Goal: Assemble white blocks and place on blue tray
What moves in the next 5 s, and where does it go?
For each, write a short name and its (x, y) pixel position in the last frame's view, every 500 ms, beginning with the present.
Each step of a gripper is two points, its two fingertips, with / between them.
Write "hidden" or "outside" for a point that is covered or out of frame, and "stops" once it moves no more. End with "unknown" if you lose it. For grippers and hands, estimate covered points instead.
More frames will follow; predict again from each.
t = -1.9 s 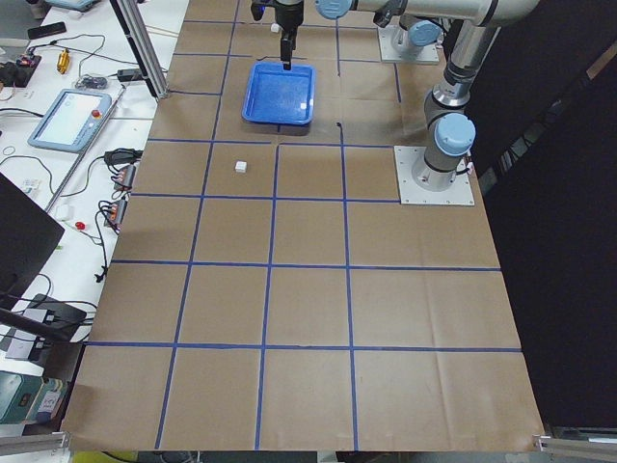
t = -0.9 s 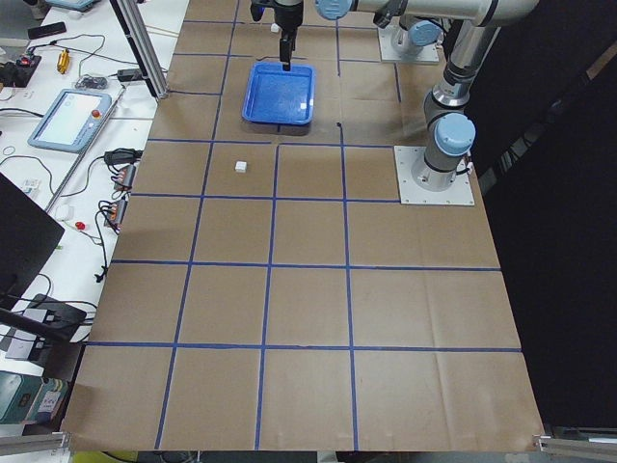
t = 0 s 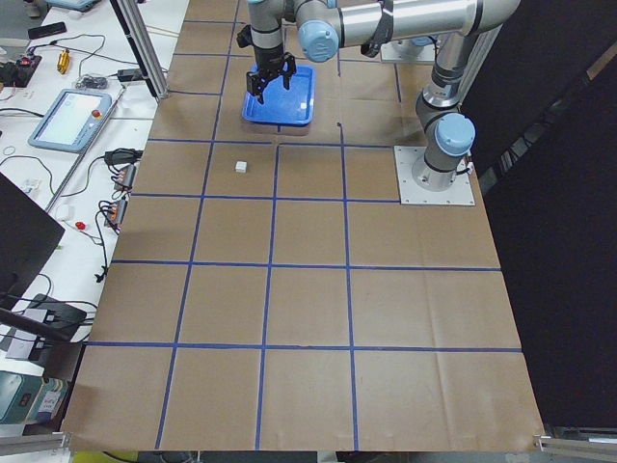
white block: (241, 167) (241, 167) (241, 167) (241, 167) (241, 167) (241, 163) (243, 141) (245, 120) (253, 103) (265, 98) (277, 96)
robot's left gripper: (264, 102)/(287, 88) (238, 126)/(266, 124) (227, 149)/(253, 154) (227, 163)/(251, 168) (231, 168)/(252, 173) (237, 171)/(247, 173) (235, 161)/(244, 164) (241, 128)/(250, 131) (257, 99)/(266, 101) (271, 89)/(280, 90) (281, 97)/(289, 98)
robot's right gripper: outside outside outside outside outside (285, 2)/outside (286, 21)/(268, 18) (284, 27)/(267, 24) stops

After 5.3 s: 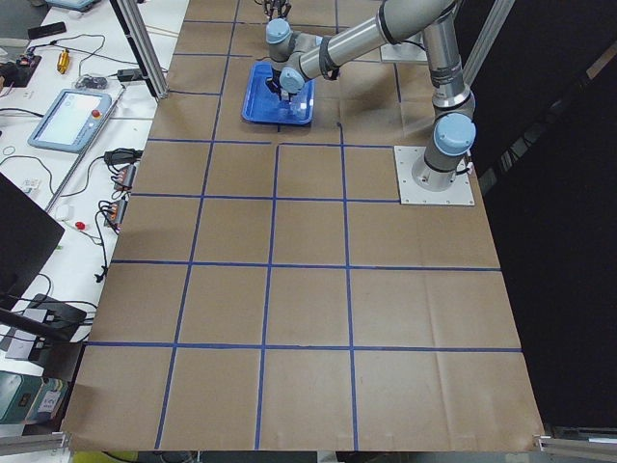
white block: hidden hidden (265, 5) hidden hidden hidden (280, 68) (280, 73) (281, 81) (283, 85) (284, 88)
robot's left gripper: (282, 101)/(290, 102) (281, 101)/(290, 102) (274, 94)/(294, 96) (270, 79)/(294, 80) (276, 68)/(302, 66) (284, 65)/(310, 57) (285, 63)/(304, 50) (286, 64)/(294, 46) (286, 65)/(290, 46) stops
robot's right gripper: (278, 29)/(271, 28) (274, 20)/(267, 18) (272, 8)/(264, 6) (272, 14)/(264, 13) (277, 31)/(269, 31) (280, 50)/(271, 50) (285, 67)/(276, 66) (286, 76)/(278, 75) (287, 84)/(279, 82) (288, 87)/(280, 86) (291, 91)/(283, 90)

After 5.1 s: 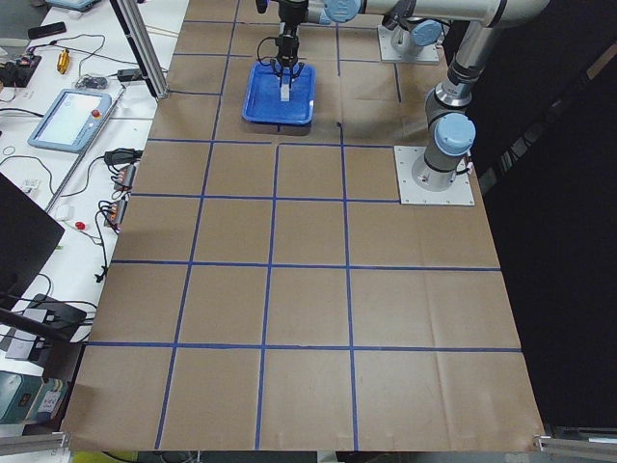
robot's right gripper: (291, 91)/(283, 90) (291, 91)/(283, 91) (292, 92)/(284, 91) (291, 92)/(283, 91) (292, 92)/(283, 91) (296, 89)/(277, 87) (289, 80)/(269, 76) (287, 66)/(270, 61) (284, 52)/(272, 44) (283, 37)/(280, 27) (282, 17)/(283, 6)

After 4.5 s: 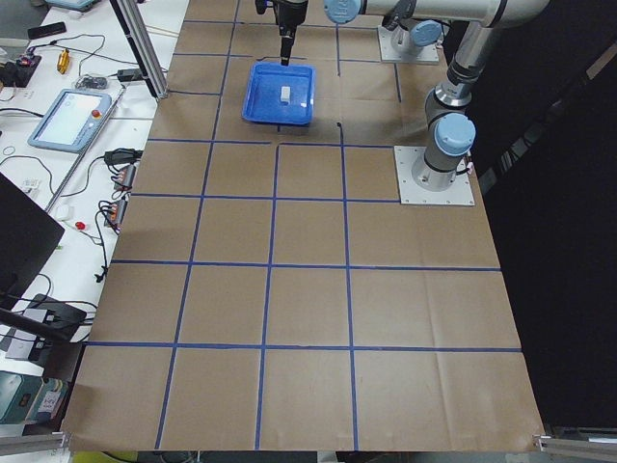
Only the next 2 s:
robot's right gripper: (284, 38)/(280, 29) (282, 19)/(283, 7) outside outside outside

